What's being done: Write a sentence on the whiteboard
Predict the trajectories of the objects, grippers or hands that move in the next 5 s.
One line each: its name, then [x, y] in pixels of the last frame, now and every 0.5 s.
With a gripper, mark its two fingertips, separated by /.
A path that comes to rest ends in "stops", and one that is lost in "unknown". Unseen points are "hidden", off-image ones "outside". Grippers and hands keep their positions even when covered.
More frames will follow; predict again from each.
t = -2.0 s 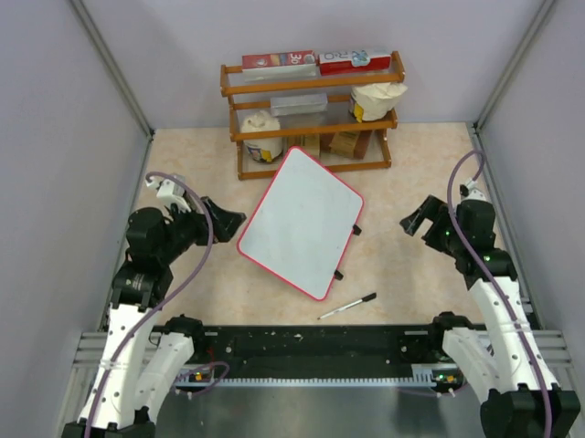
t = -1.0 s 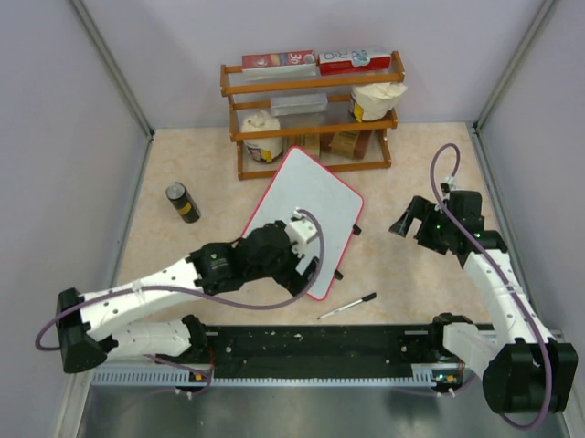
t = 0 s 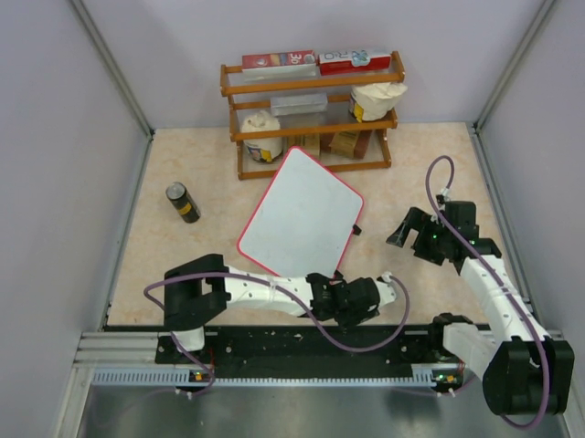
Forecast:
white marker with black cap: hidden hidden [338, 273] [326, 234] [322, 232] [323, 227] [324, 220] [325, 217] [327, 226] stops
robot's left gripper: [346, 302]/[353, 318] [351, 311]/[351, 311] [347, 279]/[347, 279] [314, 224]/[314, 224] [318, 231]/[318, 231] [310, 227]/[323, 236] [319, 243]/[319, 243] [314, 242]/[314, 242] [315, 248]/[315, 248] [316, 250]/[316, 250] [318, 250]/[318, 252]
robot's right gripper: [388, 240]/[414, 252] [388, 239]/[413, 251] [389, 227]/[413, 236] [358, 213]/[373, 208] [318, 216]/[323, 211] [318, 213]/[319, 213] [329, 202]/[331, 201] [326, 226]/[335, 213] [327, 230]/[326, 222] [325, 229]/[325, 225] [323, 227]/[323, 227]

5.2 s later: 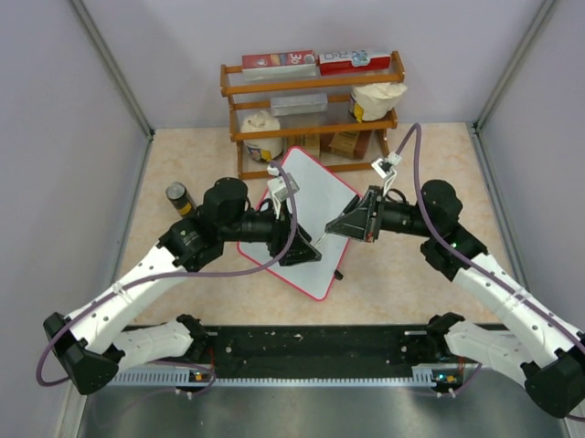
red-framed whiteboard: [303, 223] [303, 223] [302, 222] [300, 220] [299, 205] [298, 193] [298, 193] [298, 193] [298, 193] [299, 192] [303, 193]
white marker with black cap: [332, 227] [389, 209] [422, 218] [423, 222] [419, 223] [415, 224] stops
robot's left gripper: [311, 239]/[320, 255] [332, 251]/[346, 264] [351, 279]/[351, 279] [339, 276]/[339, 276] [310, 266]/[310, 266] [293, 255]/[293, 255] [300, 264]/[320, 270] [297, 268]/[317, 272] [266, 271]/[288, 270] [279, 259]/[292, 258] [286, 255]/[288, 255]
robot's right gripper: [326, 226]/[326, 226] [391, 203]/[392, 203] [420, 214]/[421, 214] [417, 219]/[418, 219] [414, 219]/[415, 220] [409, 220]/[411, 221] [410, 220]/[411, 220] [409, 220]/[411, 220] [405, 220]/[406, 221] stops

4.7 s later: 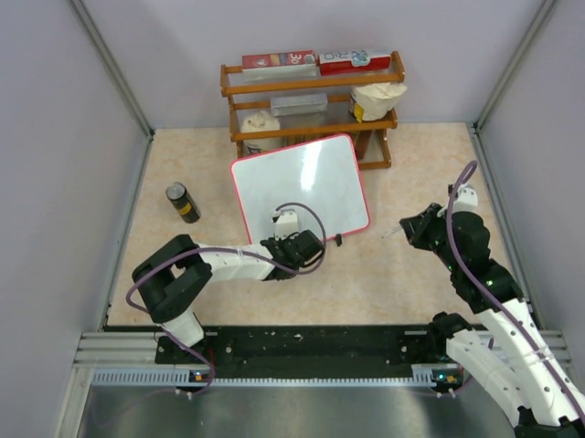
red-framed whiteboard: [301, 191] [304, 195] [323, 221] [325, 224] stops
white marker with black cap: [411, 224] [410, 223] [409, 224] [408, 228] [408, 233] [407, 237] [401, 241] [396, 245] [390, 240] [388, 235] [388, 235]
robot's left gripper: [286, 256]/[289, 255] [287, 259]/[289, 258] [298, 282]/[301, 282] [302, 294]/[320, 296] [309, 298]/[328, 302] [301, 298]/[329, 306] [285, 272]/[315, 278] [283, 251]/[310, 256] [259, 226]/[284, 226] [238, 231]/[259, 226] [238, 232]/[259, 229]
robot's right gripper: [404, 220]/[405, 220] [404, 219]/[405, 219] [402, 220]/[403, 220] [401, 222]/[403, 222] [403, 223]/[404, 223] [401, 233]/[402, 233] [397, 243]/[398, 243] [389, 242]/[390, 242] [383, 237]/[384, 237] [381, 233]/[382, 233] [381, 232]/[382, 232]

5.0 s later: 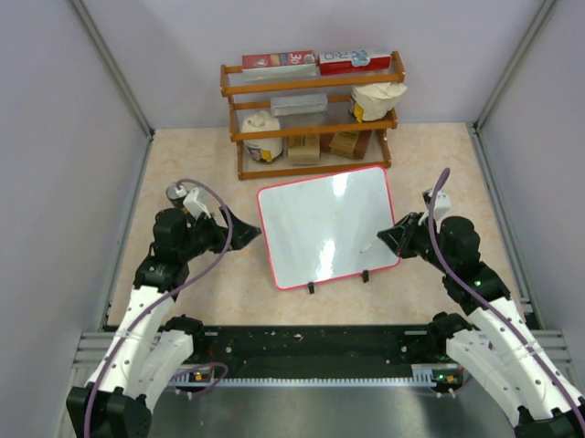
white marker with black cap: [388, 235] [385, 227] [370, 217] [360, 209] [344, 200] [329, 192] [315, 185] [313, 187] [312, 191] [316, 199] [318, 198]
robot's left gripper: [238, 232]/[259, 229] [242, 232]/[261, 230] [254, 226]/[271, 224] [267, 210]/[277, 214] [272, 215]/[276, 218] [275, 219]/[275, 219] stops
robot's right gripper: [381, 232]/[382, 232] [378, 226]/[380, 226] [363, 215]/[364, 215] [352, 208]/[353, 208] [330, 197]/[331, 196] [315, 188]/[316, 188] [301, 189]/[302, 188] [299, 186]/[300, 185] [298, 189]/[299, 189] [302, 198]/[303, 197] [306, 199]/[307, 199]

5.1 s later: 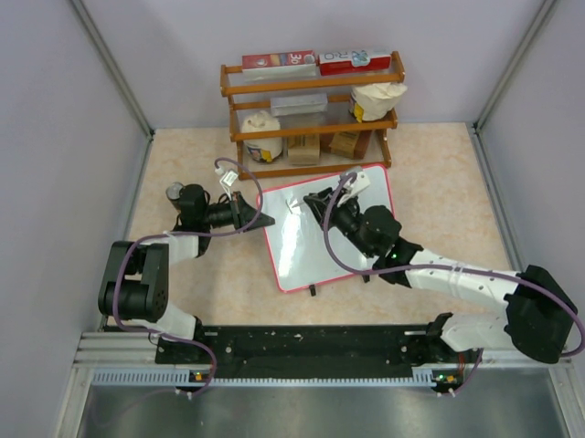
robot's right gripper: [306, 196]/[307, 195] [297, 189]/[298, 189] [298, 189]/[299, 188] [299, 188]/[301, 188] [305, 192]/[306, 192] [309, 197]/[310, 197] [307, 201]/[308, 201] [320, 192]/[321, 191] [313, 190]/[314, 190] stops

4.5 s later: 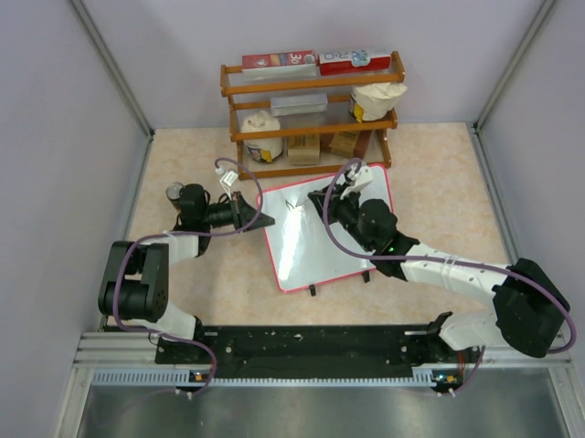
robot's right gripper: [312, 192]/[313, 191] [312, 191]/[313, 191] [314, 196]/[315, 195] [316, 199]/[317, 199] [315, 192]/[316, 192] [315, 191]/[316, 190] [317, 193]/[318, 192] [324, 186]/[325, 186] [320, 192]/[321, 192] stops

